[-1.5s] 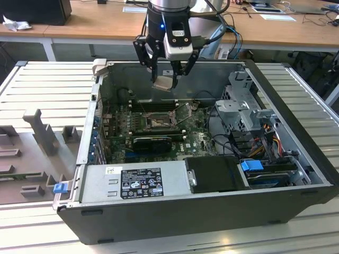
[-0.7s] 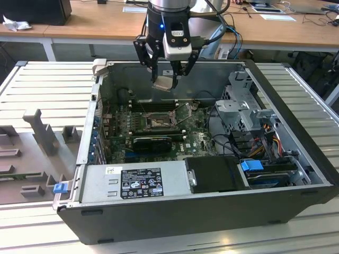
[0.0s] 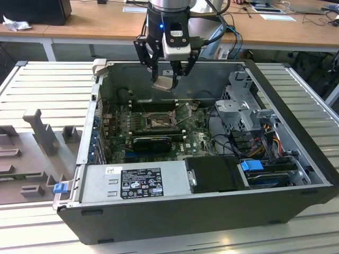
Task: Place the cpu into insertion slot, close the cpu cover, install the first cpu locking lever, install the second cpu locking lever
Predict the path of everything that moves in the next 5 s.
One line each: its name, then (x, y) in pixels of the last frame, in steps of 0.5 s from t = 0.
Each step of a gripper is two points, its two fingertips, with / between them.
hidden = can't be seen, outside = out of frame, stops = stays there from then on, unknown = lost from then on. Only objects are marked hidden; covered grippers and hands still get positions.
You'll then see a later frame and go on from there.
gripper: (173, 87)/(156, 82) (173, 87)/(156, 82) (173, 87)/(156, 82) (173, 87)/(157, 82) (174, 88)/(158, 82) (174, 89)/(158, 82) (174, 90)/(159, 82) (174, 92)/(159, 84) stops

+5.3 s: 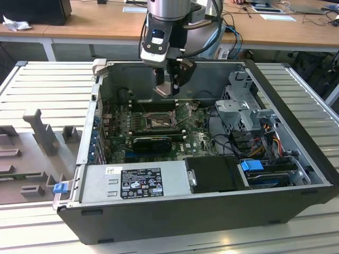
gripper: (173, 94)/(161, 86) (173, 96)/(163, 86) (173, 96)/(163, 86) (173, 97)/(165, 87) (172, 98)/(165, 87) (172, 98)/(166, 87) (171, 99)/(167, 88) stops

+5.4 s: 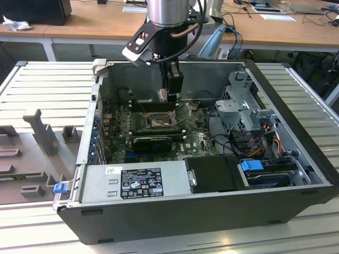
silver CPU chip: (167, 95) (167, 95) (167, 96) (167, 97) (167, 98) (167, 99) (167, 100) (167, 101) (166, 102) (166, 104) (166, 107)
gripper: (171, 101)/(167, 90) (171, 102)/(168, 91) (170, 103)/(168, 92) (170, 104)/(168, 92) (170, 105)/(168, 93) (170, 105)/(168, 94) (170, 106)/(168, 95) (170, 107)/(168, 96) (170, 109)/(167, 97) (169, 110)/(167, 99) (169, 113)/(167, 101)

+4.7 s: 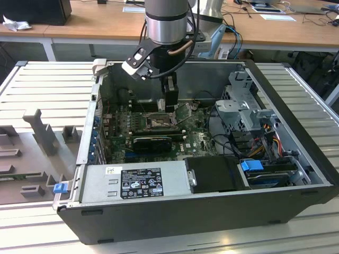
silver CPU chip: (166, 105) (166, 108) (166, 110) (165, 113) (164, 113) (163, 114) (162, 115) (160, 117) stops
gripper: (169, 111)/(167, 100) (169, 114)/(167, 103) (169, 117)/(166, 105) (168, 120)/(166, 108) (167, 121)/(165, 110) (163, 120)/(162, 109) (162, 121)/(161, 110) (161, 124)/(159, 113) (161, 126)/(159, 115) stops

